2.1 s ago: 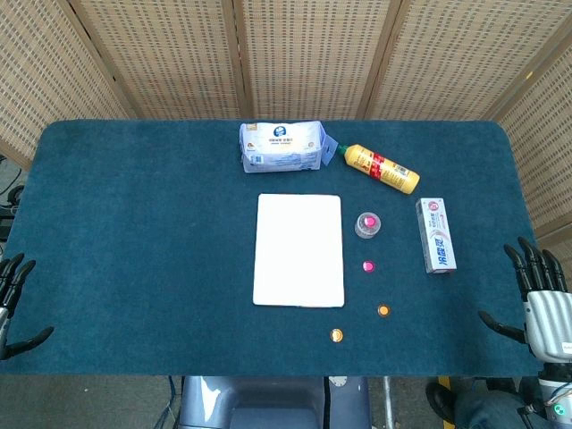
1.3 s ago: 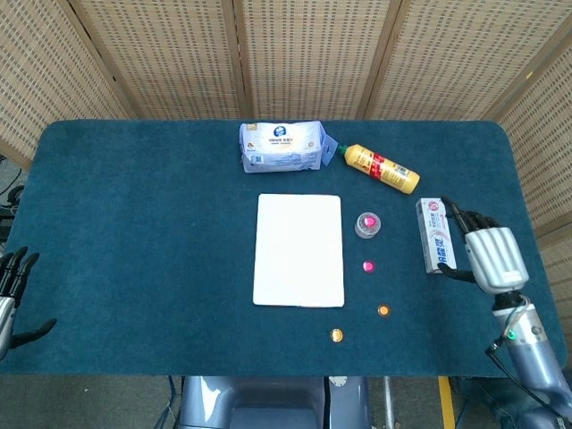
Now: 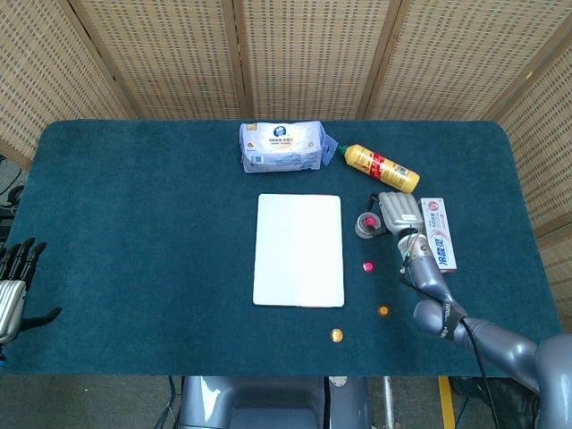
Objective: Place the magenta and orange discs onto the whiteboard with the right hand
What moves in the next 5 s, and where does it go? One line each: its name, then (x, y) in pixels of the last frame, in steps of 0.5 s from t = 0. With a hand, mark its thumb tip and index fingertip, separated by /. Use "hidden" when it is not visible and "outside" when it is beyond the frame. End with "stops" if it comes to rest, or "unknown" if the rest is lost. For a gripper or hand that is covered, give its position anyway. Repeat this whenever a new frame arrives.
magenta disc: (369, 221) (369, 221) (369, 221) (366, 221) (351, 221) (307, 234) (294, 256) stops
magenta disc: (368, 265) (368, 265) (368, 265) (368, 265) (368, 265) hidden (368, 265) hidden (368, 265) (368, 266) (356, 261)
right robot hand: (367, 230)/(369, 207) (367, 230)/(370, 209) (368, 230)/(370, 213) (365, 229)/(367, 214) (350, 230)/(352, 214) (307, 243)/(306, 223) (302, 264)/(294, 226) (343, 271)/(338, 250) (368, 275)/(366, 257) (368, 274)/(366, 258) (355, 268)/(355, 254)

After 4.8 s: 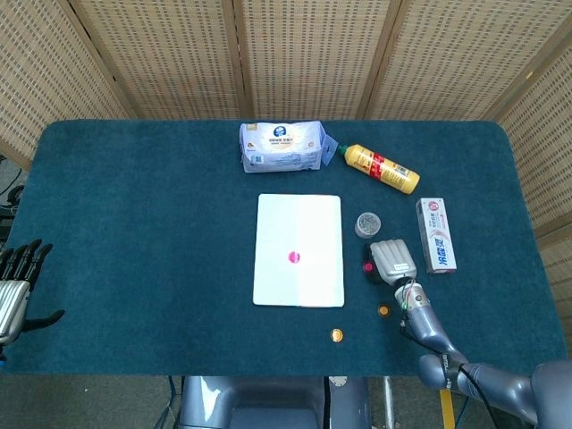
magenta disc: (367, 266) (333, 250) (319, 256) (319, 256) (319, 256) (319, 256) (319, 256) (319, 256) (319, 256) (319, 256) hidden
orange disc: (383, 310) hidden hidden (383, 310) (383, 310) (383, 310) (383, 310) (383, 312) (380, 310) (342, 282) (315, 275)
right robot hand: (367, 273)/(366, 259) (332, 258)/(332, 243) (323, 264)/(315, 229) (353, 288)/(349, 265) (376, 314)/(370, 290) (378, 319)/(374, 297) (380, 320)/(377, 301) (382, 320)/(380, 304) (380, 318)/(378, 303) (340, 291)/(339, 275) (317, 283)/(312, 266)

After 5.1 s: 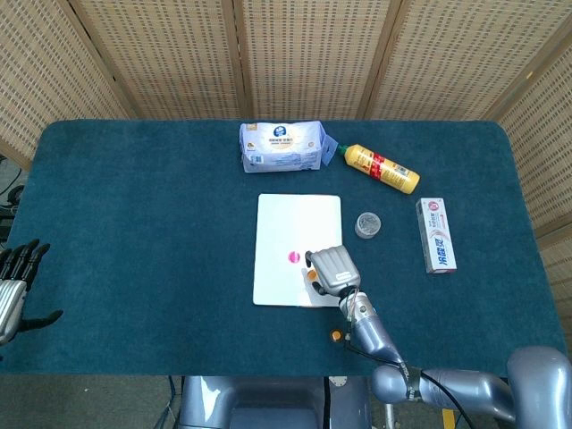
orange disc: (336, 335) (336, 335) (336, 335) (336, 335) (336, 335) (336, 335) (336, 335) (317, 309) (292, 281) (291, 273) (290, 275)
right robot hand: (314, 283)/(308, 265) (327, 298)/(322, 281) (341, 335)/(336, 317) (340, 343)/(333, 326) (338, 342)/(330, 326) (338, 342)/(331, 327) (338, 341)/(332, 329) (319, 315)/(311, 302) (292, 289)/(287, 273) (291, 282)/(287, 266) (291, 283)/(287, 268)

